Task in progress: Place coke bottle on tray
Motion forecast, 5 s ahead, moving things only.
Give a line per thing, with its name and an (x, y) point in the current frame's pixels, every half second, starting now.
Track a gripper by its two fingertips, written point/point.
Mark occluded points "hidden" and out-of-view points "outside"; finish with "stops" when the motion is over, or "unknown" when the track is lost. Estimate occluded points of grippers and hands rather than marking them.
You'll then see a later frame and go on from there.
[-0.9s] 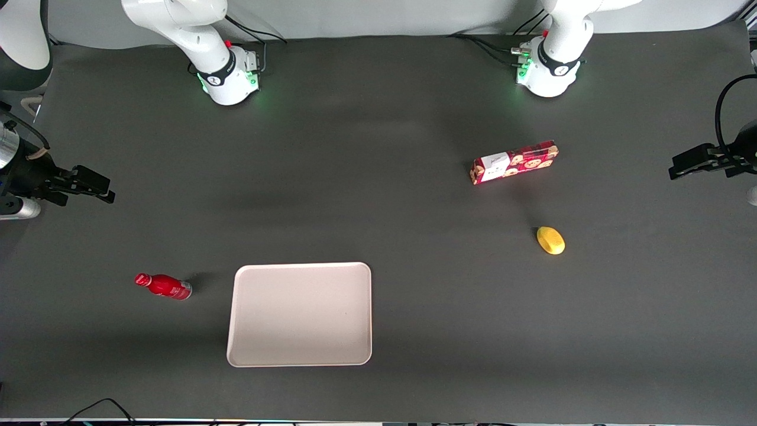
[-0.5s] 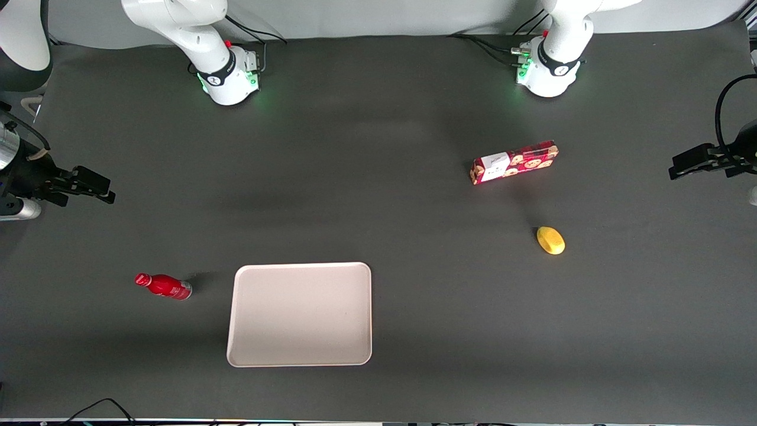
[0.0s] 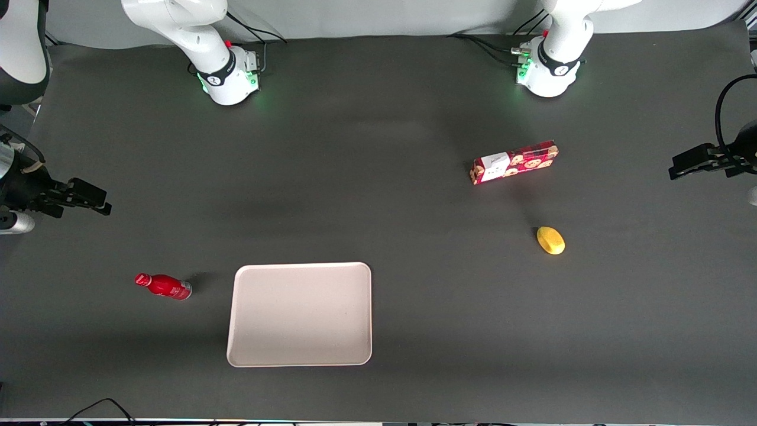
red coke bottle: (167, 286) (167, 286) (167, 286) (167, 286) (167, 286) (167, 286) (167, 286) (167, 286) (167, 286) (157, 284) (140, 276)
left gripper: (110, 211)/(105, 194) (127, 249)/(123, 235) (143, 288)/(141, 276) (159, 297)/(156, 284) (164, 290)/(163, 278) (166, 286)/(165, 275) (165, 284)/(164, 274) (162, 284)/(161, 273) (160, 284)/(160, 273) (149, 283)/(148, 272) (129, 273)/(127, 262)

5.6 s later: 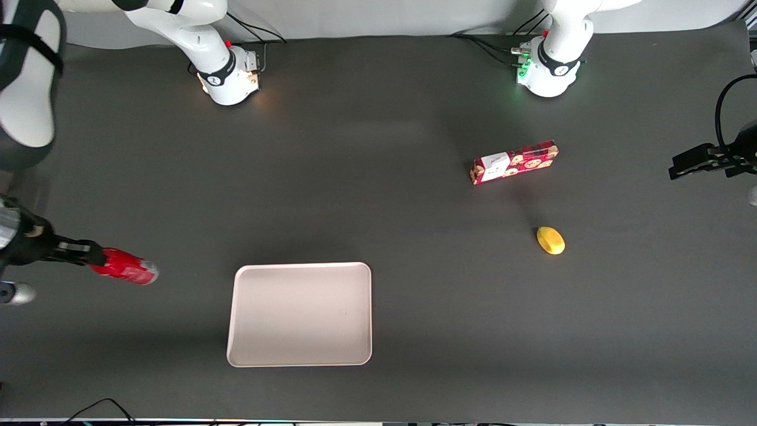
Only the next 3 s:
red coke bottle: (119, 265) (202, 293) (230, 314) (237, 320) stops
left gripper: (105, 260)/(102, 248) (193, 293)/(197, 282) (229, 317)/(231, 307) (236, 321)/(238, 312) (243, 324)/(244, 313) (213, 304)/(215, 293) (184, 286)/(187, 275)

